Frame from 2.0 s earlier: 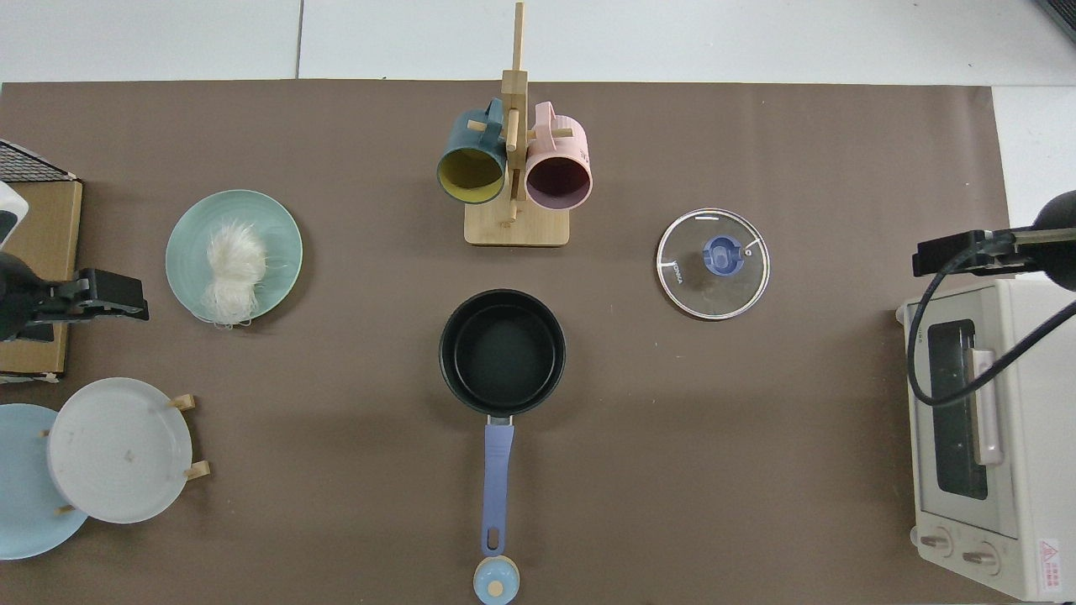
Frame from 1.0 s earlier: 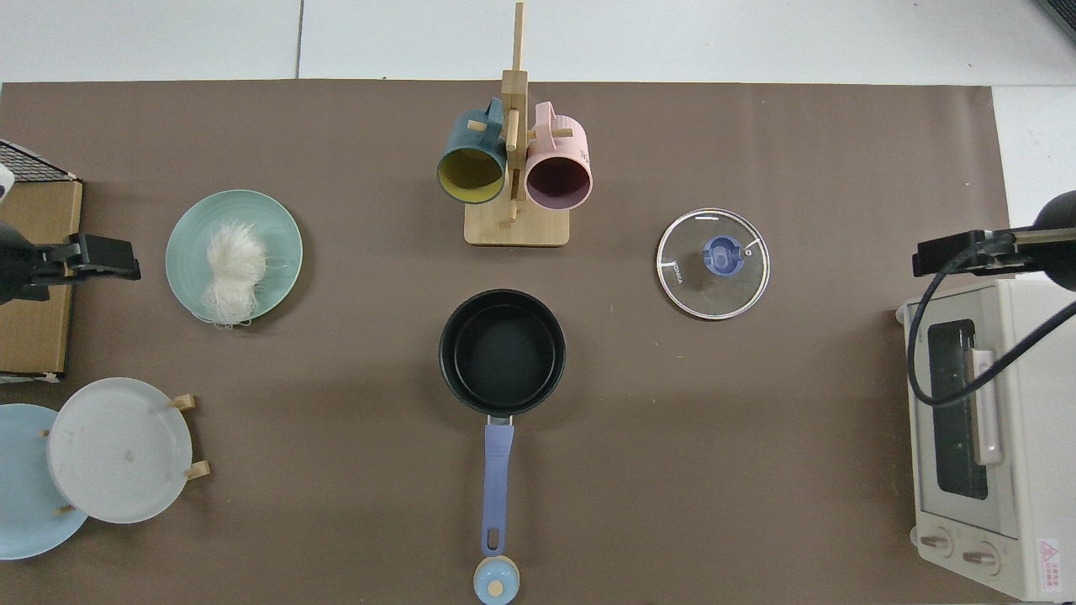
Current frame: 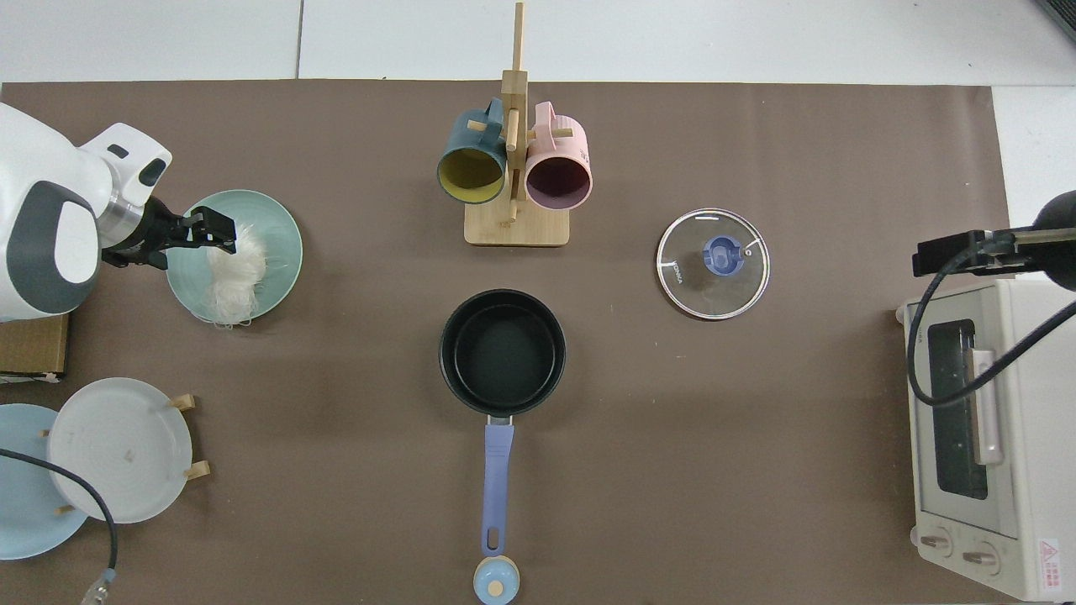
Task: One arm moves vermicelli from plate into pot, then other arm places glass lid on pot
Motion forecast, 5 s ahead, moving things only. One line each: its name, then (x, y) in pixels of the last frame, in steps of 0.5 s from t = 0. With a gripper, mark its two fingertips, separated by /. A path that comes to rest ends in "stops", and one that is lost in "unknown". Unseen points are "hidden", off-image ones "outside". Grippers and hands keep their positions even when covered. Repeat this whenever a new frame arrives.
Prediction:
white vermicelli bundle: (235, 272) (235, 272) (235, 272) (225, 264) (210, 250) (271, 269) (424, 320) (484, 355) (511, 371) stops
robot's left gripper: (231, 248)/(168, 262) (263, 252)/(203, 263) (270, 254)/(215, 262) (259, 254)/(231, 259) (221, 224)/(191, 230) (285, 232)/(250, 241) (455, 292)/(422, 300) (500, 315)/(468, 321) (523, 339)/(494, 344) (528, 351)/(500, 355) (523, 350)/(498, 355)
robot's right gripper: (1018, 264)/(925, 266) (1018, 264)/(925, 266) (1017, 263)/(925, 265) (1018, 264)/(925, 266) (949, 231)/(864, 228) (855, 206)/(782, 200) (783, 227)/(718, 221) (755, 245)/(695, 239) (748, 259)/(690, 253) (735, 263)/(698, 260) (730, 256)/(703, 254)

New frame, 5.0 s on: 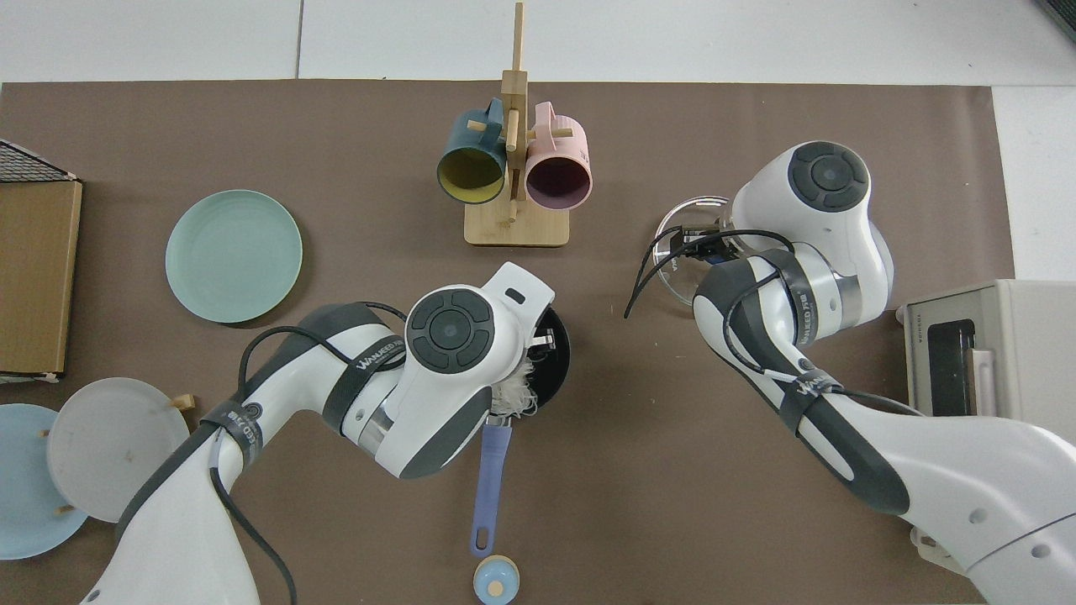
white vermicelli bundle: (511, 373) (507, 364) (504, 356) (500, 350) (499, 350) hidden hidden hidden hidden hidden hidden
glass lid with blue knob: (710, 254) (735, 242) (719, 266) (658, 316) (579, 353) (519, 358) hidden (499, 353) stops
robot's left gripper: (523, 350)/(498, 355) (517, 338)/(484, 345) (504, 291)/(439, 310) (413, 261)/(334, 277) (180, 270)/(83, 282) (126, 288)/(33, 297) (138, 293)/(46, 300) stops
robot's right gripper: (730, 255)/(703, 253) (760, 237)/(729, 237) (781, 268)/(747, 267) (691, 319)/(658, 316) (605, 362)/(572, 355) (541, 359)/(510, 349) (524, 359)/(495, 348) stops

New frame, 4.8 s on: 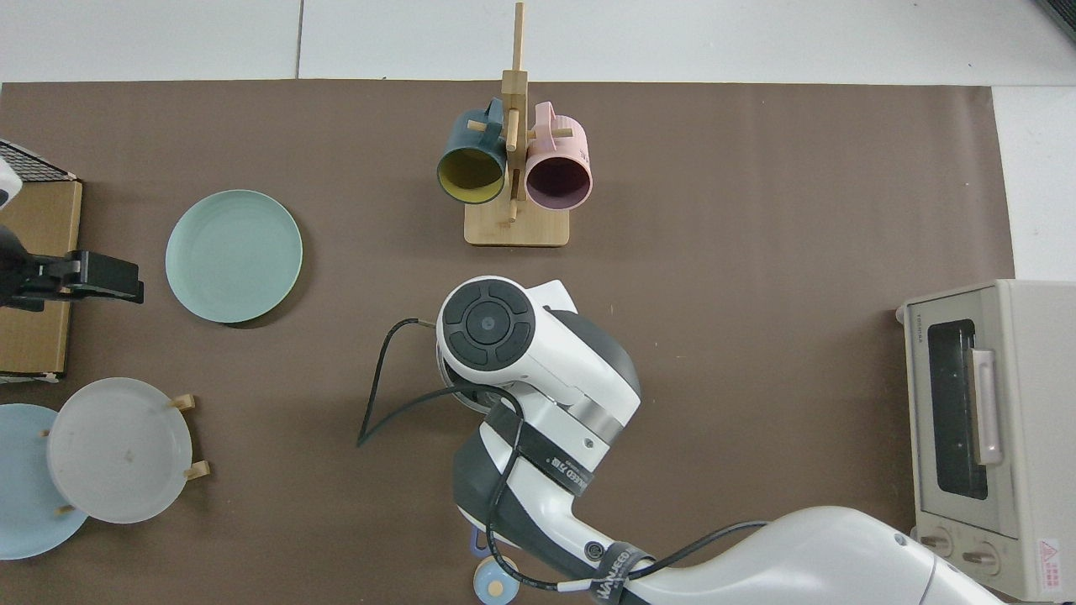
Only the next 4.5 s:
robot's right gripper: (517, 356)/(489, 346) (524, 360)/(496, 349) (525, 360)/(497, 349) (551, 353)/(490, 327) (556, 347)/(487, 319) (715, 271)/(632, 260) (960, 238)/(872, 235) (1053, 289)/(957, 287) (1068, 315)/(972, 309) unknown

